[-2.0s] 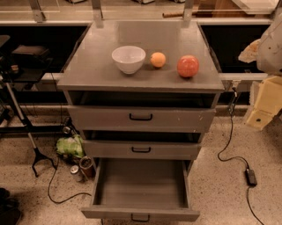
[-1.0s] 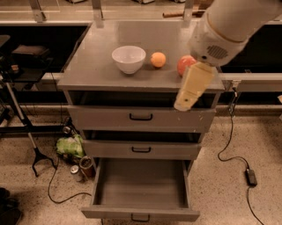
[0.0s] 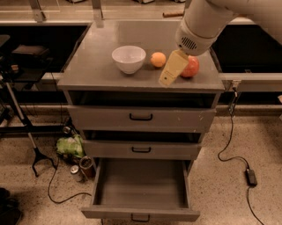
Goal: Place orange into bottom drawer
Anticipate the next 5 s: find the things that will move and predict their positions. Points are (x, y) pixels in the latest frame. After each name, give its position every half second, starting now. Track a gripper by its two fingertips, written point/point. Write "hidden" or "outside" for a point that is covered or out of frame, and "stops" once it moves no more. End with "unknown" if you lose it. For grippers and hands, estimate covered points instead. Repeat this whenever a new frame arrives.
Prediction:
robot gripper: (164, 84)/(177, 38) (168, 78)/(181, 35) (169, 73)/(182, 32) (164, 73)/(177, 34) (160, 74)/(175, 36) (152, 69)/(167, 34) (141, 67)/(155, 35) (140, 67)/(154, 37) (144, 69)/(158, 41) (149, 68)/(162, 41) (150, 68)/(162, 42)

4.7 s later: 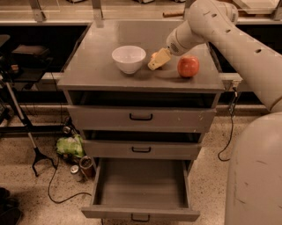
orange: (158, 60) (158, 60) (158, 60) (158, 60) (159, 60) (160, 60) (165, 58) (173, 49) (182, 38) (182, 41) (183, 44)
robot gripper: (151, 67)/(163, 41) (150, 68)/(162, 42) (149, 70)/(160, 43) (149, 70)/(159, 45) (150, 67)/(158, 48) (152, 65)/(158, 52) (157, 62)/(162, 50) (164, 53)/(169, 41) (173, 43)/(177, 31) (174, 47)/(178, 33) (175, 52)/(180, 34)

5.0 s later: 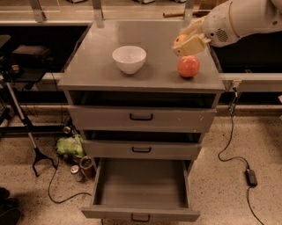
orange: (183, 44) (171, 56) (155, 71) (141, 87) (133, 105) (131, 108) (126, 117) (121, 130) hidden hidden hidden
robot gripper: (175, 52)/(180, 34) (162, 64)/(167, 46) (146, 79)/(152, 61) (131, 95)/(140, 78) (123, 112)/(132, 97) (121, 115)/(130, 100) (117, 126)/(125, 109) (113, 143)/(120, 127) (111, 156)/(118, 141) (111, 168)/(117, 154) (111, 178)/(117, 163)

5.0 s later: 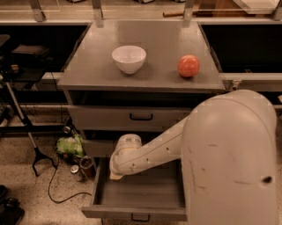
robot gripper: (111, 178)/(117, 163) (112, 181)/(116, 168) (112, 183)/(116, 169) (112, 181)/(116, 168) (115, 179)/(116, 166) (119, 180)/(120, 167) (122, 182)/(122, 169) (118, 183)/(119, 170) (115, 186)/(116, 173) (114, 189)/(115, 176) (115, 190)/(115, 178)

